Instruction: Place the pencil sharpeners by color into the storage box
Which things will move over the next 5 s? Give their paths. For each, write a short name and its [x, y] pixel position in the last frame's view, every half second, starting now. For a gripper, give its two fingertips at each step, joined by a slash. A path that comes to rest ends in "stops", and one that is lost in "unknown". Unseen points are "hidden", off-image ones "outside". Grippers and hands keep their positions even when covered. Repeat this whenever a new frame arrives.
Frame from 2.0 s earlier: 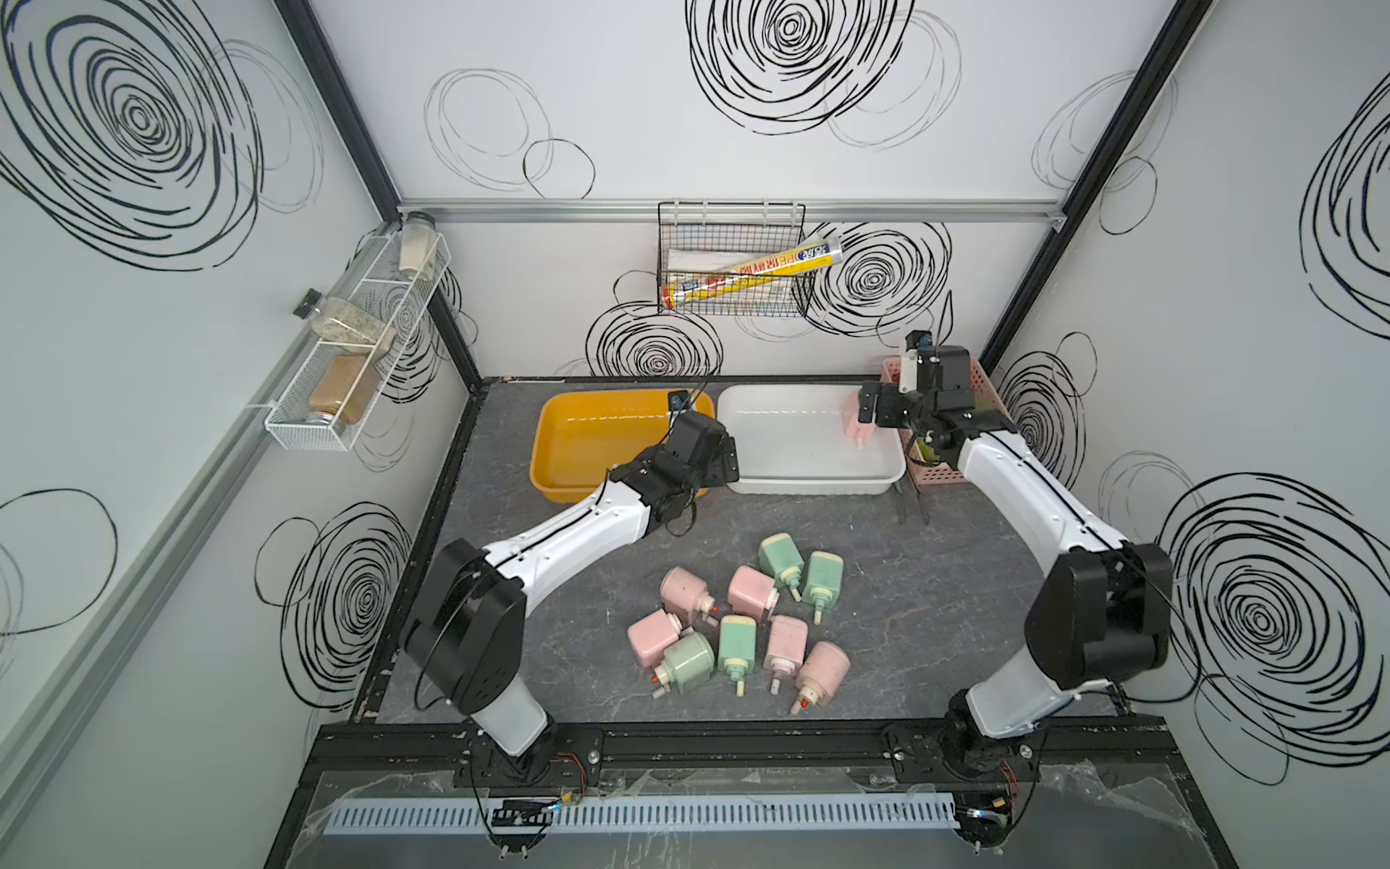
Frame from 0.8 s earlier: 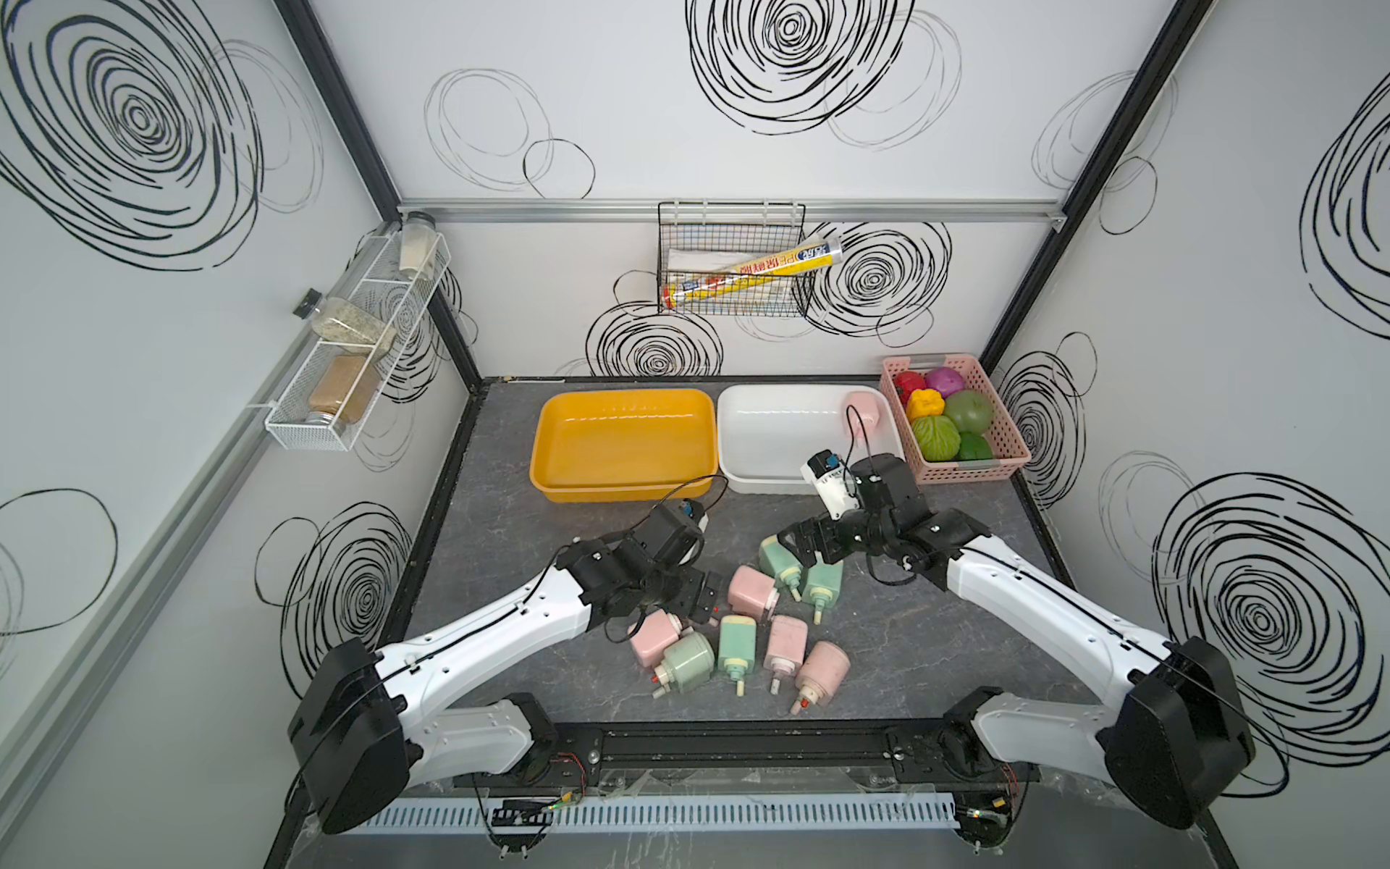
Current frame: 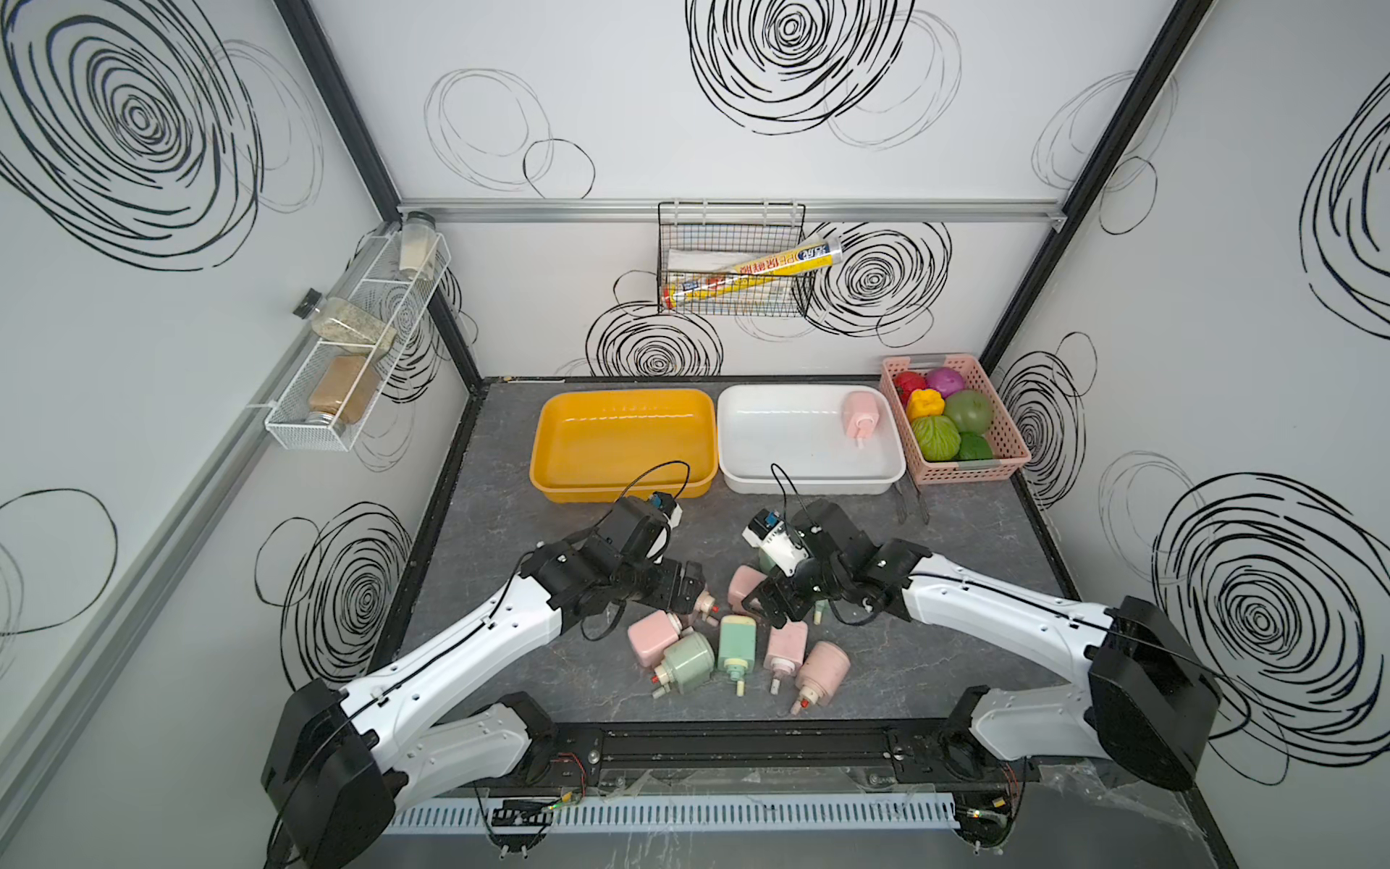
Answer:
pink pencil sharpener: [754, 593] [752, 591] [751, 591] [751, 591] [752, 586] [760, 546] [802, 477] [822, 451] [826, 431] [829, 412] hidden
left gripper: [702, 567]/[691, 613] [702, 569]/[691, 614] [703, 571]/[691, 615] [706, 572]/[693, 616] [706, 569]/[694, 612] [694, 533]/[691, 575] [693, 502]/[696, 541] [713, 473]/[720, 512] [737, 452]/[740, 489] [761, 432]/[761, 466] [754, 412]/[754, 445]
right gripper: [771, 624]/[745, 597] [766, 618]/[741, 592] [764, 615]/[743, 591] [764, 615]/[743, 591] [765, 611]/[743, 587] [776, 577]/[753, 550] [808, 511]/[793, 481] [822, 484]/[813, 452] [818, 458]/[813, 425] [813, 432]/[812, 399] [808, 420]/[808, 387]

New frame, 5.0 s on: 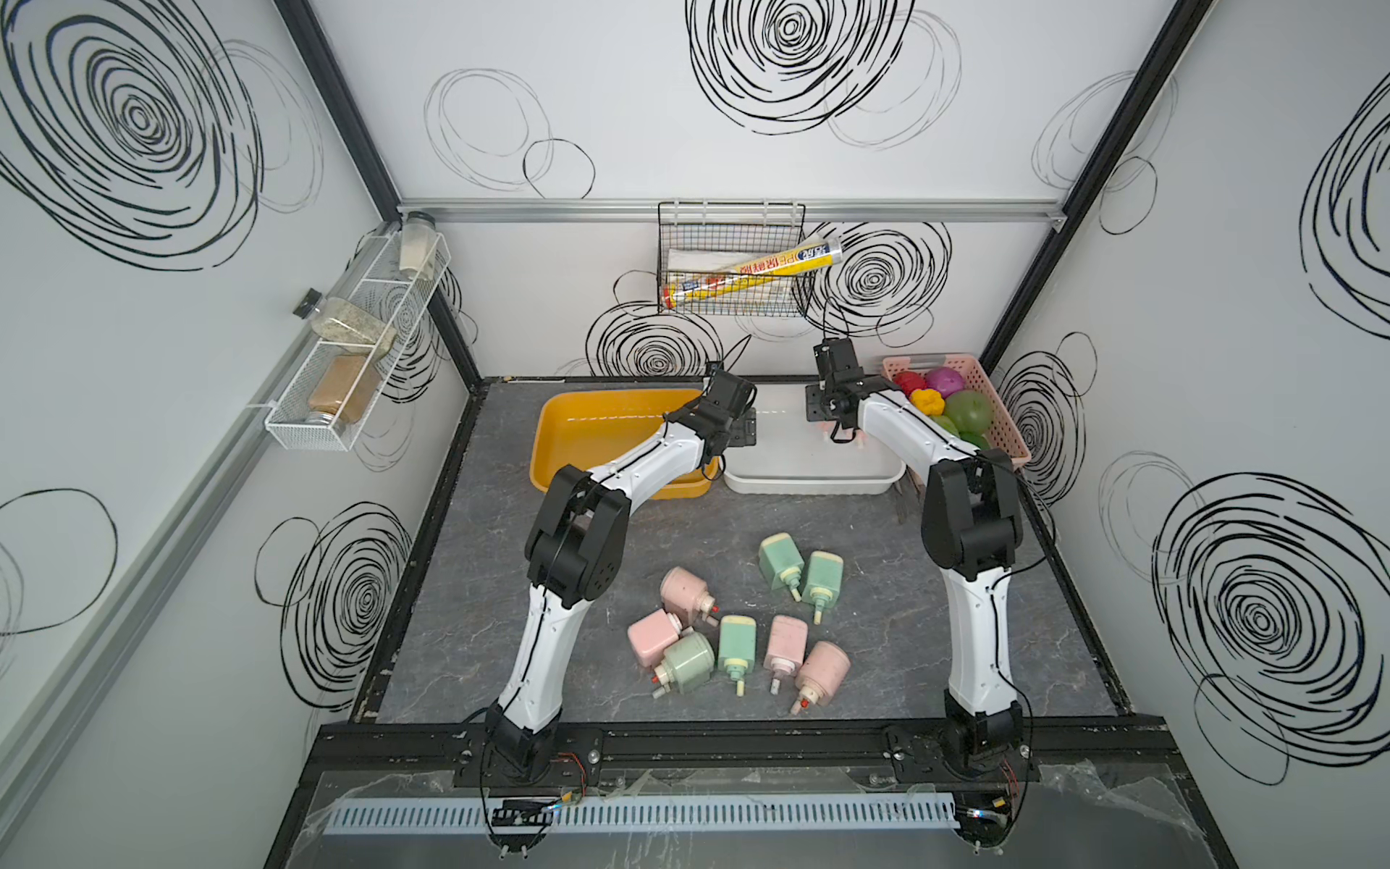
left gripper: [754, 411]/[754, 443] [747, 419]/[745, 452] [745, 421]/[745, 454] [745, 421]/[743, 454] [745, 421]/[743, 454] [745, 421]/[743, 454] [742, 421]/[741, 456] [739, 421]/[738, 455] [738, 421]/[738, 454] [745, 420]/[745, 454] [734, 449]/[726, 484]
right gripper: [808, 419]/[808, 387] [801, 417]/[799, 387] [804, 421]/[801, 391] [804, 424]/[801, 391] [804, 424]/[799, 391] [801, 432]/[791, 402] [805, 434]/[790, 405] stops

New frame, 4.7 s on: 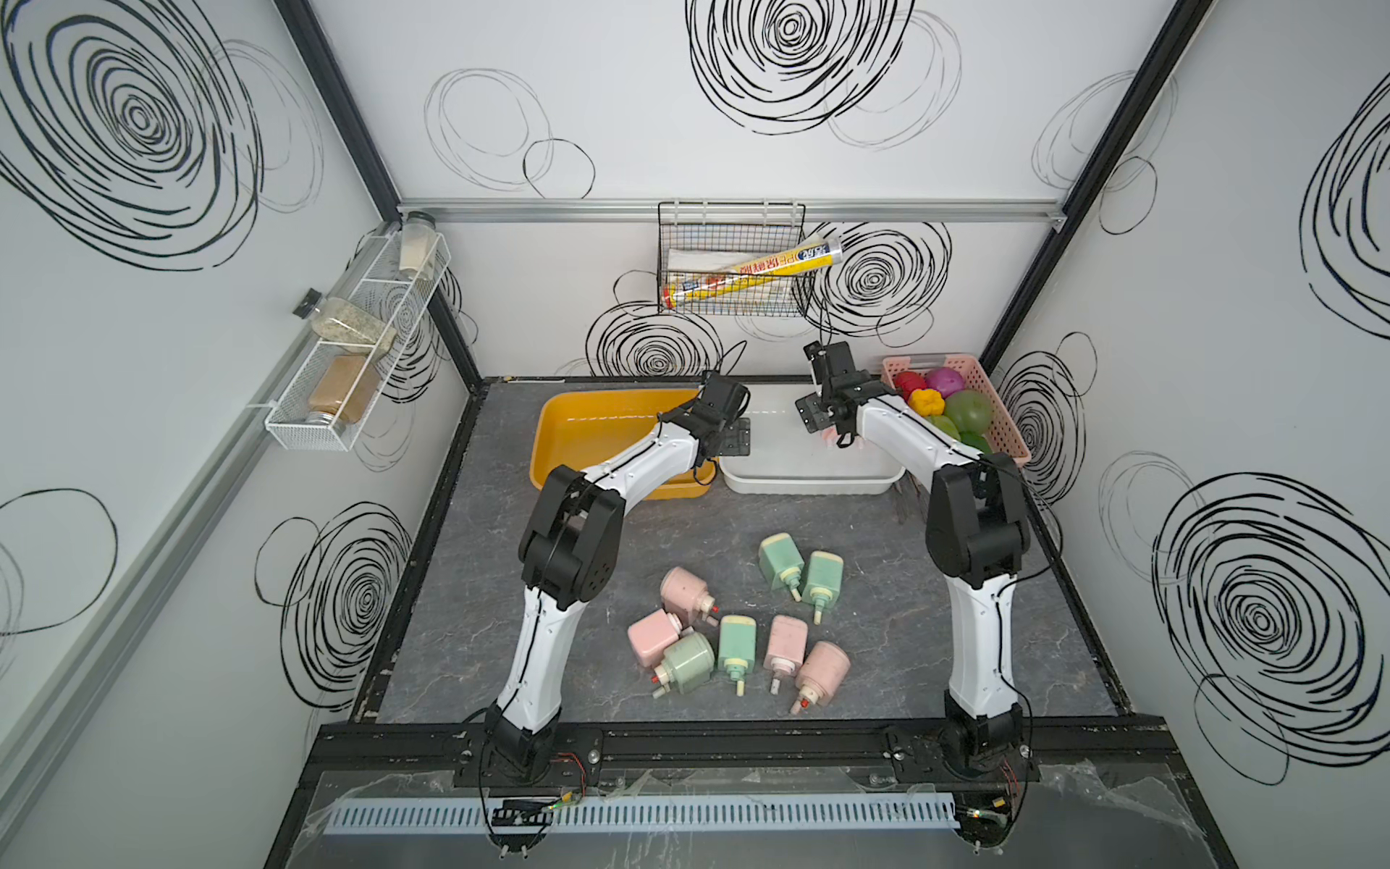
left gripper: [749, 419]/[749, 454] [724, 469]/[710, 504] [699, 519]/[672, 554] [689, 543]/[657, 579] [691, 550]/[658, 589] [692, 558]/[660, 598] [701, 557]/[665, 601] [716, 551]/[674, 599] [727, 546]/[681, 593] [707, 534]/[663, 573] [662, 537]/[654, 570]
right gripper: [810, 430]/[797, 400] [816, 446]/[804, 412] [823, 461]/[812, 423] [819, 475]/[807, 435] [809, 488]/[796, 448] [799, 501]/[784, 460] [788, 521]/[767, 483] [780, 543]/[750, 508] [780, 554]/[751, 519] [770, 578]/[736, 544] [748, 615]/[715, 586]

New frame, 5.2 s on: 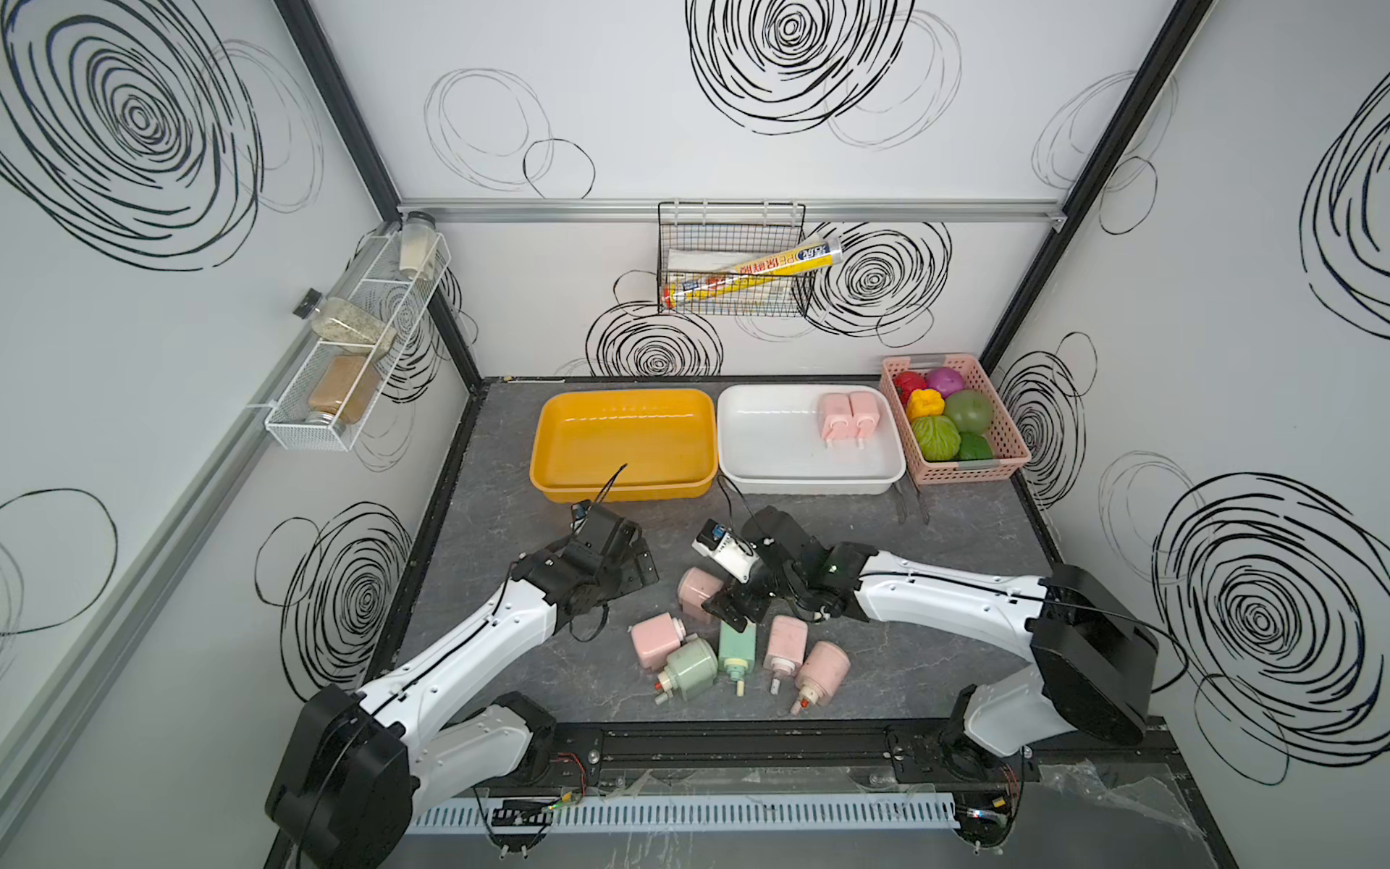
pink pencil sharpener: [706, 593] [706, 593] [704, 593] [710, 577] [736, 514] [776, 464] [808, 421] [808, 408] hidden hidden hidden
left gripper: [645, 545]/[656, 580] [636, 541]/[649, 578] [637, 537]/[651, 577] [643, 531]/[658, 571] [660, 517]/[671, 556] [693, 482]/[701, 520] [722, 450]/[728, 486] [738, 428]/[743, 461] stops
right gripper: [738, 628]/[706, 602] [723, 626]/[693, 602] [722, 621]/[693, 599] [728, 608]/[700, 584] [753, 552]/[727, 525] [781, 496]/[765, 466] [802, 448]/[795, 415] [795, 428]/[793, 395] [786, 424]/[782, 393] [775, 430]/[769, 400] [778, 430]/[771, 400]

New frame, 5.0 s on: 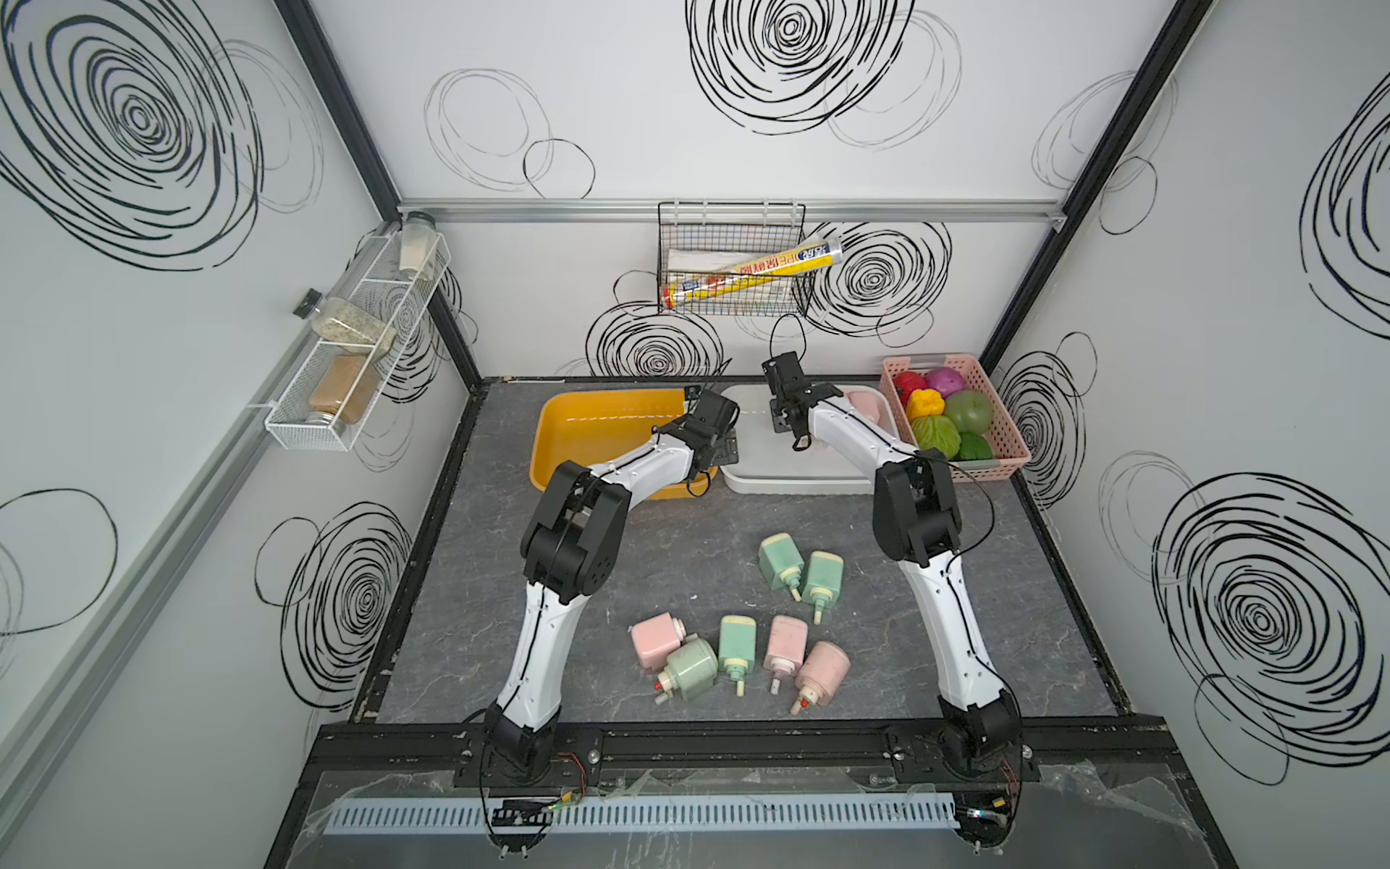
left gripper: [734, 428]/[736, 461] [734, 428]/[736, 461] [734, 428]/[736, 461] [734, 428]/[736, 461] [734, 428]/[736, 461] [742, 442]/[743, 479] [750, 457]/[749, 497] [758, 471]/[756, 515] [762, 529]/[775, 565] [766, 586]/[795, 616] [768, 631]/[810, 655]
right gripper: [778, 430]/[771, 400] [776, 430]/[768, 400] [777, 431]/[767, 401] [781, 433]/[768, 404] [784, 434]/[769, 406] [795, 446]/[784, 414] [806, 458]/[799, 422] [817, 469]/[814, 430] [827, 496]/[825, 457] [838, 524]/[836, 484] [847, 545]/[845, 506]

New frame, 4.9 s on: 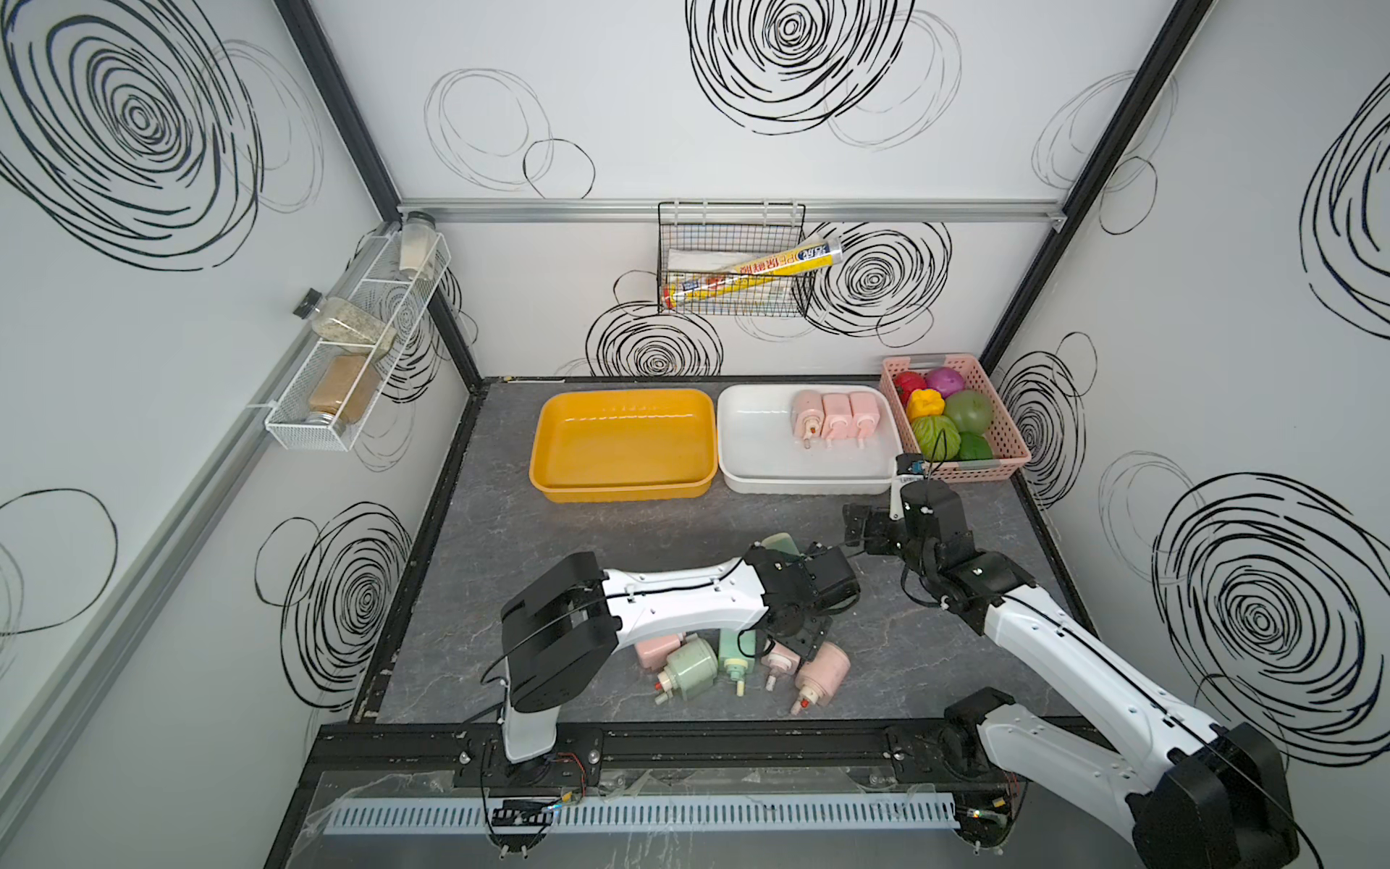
pink pencil sharpener: [784, 650] [779, 648] [762, 600] [743, 540] [736, 508] [745, 506] [747, 502] [754, 477] [760, 453] [767, 428] [771, 417]
left gripper: [769, 632]/[810, 656] [767, 629]/[808, 651] [757, 578]/[775, 603] [745, 515]/[733, 545] [741, 480]/[710, 515] [749, 482]/[721, 517] [751, 480]/[723, 517] [744, 456]/[728, 490] [737, 432]/[733, 463] [730, 408]/[738, 437] [732, 407]/[740, 441]
right gripper: [847, 545]/[845, 506] [847, 545]/[845, 506] [830, 554]/[817, 516] [810, 565]/[783, 527] [786, 571]/[751, 539] [769, 545]/[743, 519] [764, 532]/[741, 508] [770, 509]/[747, 484] [776, 486]/[754, 461] [782, 463]/[760, 437] [771, 455]/[760, 423]

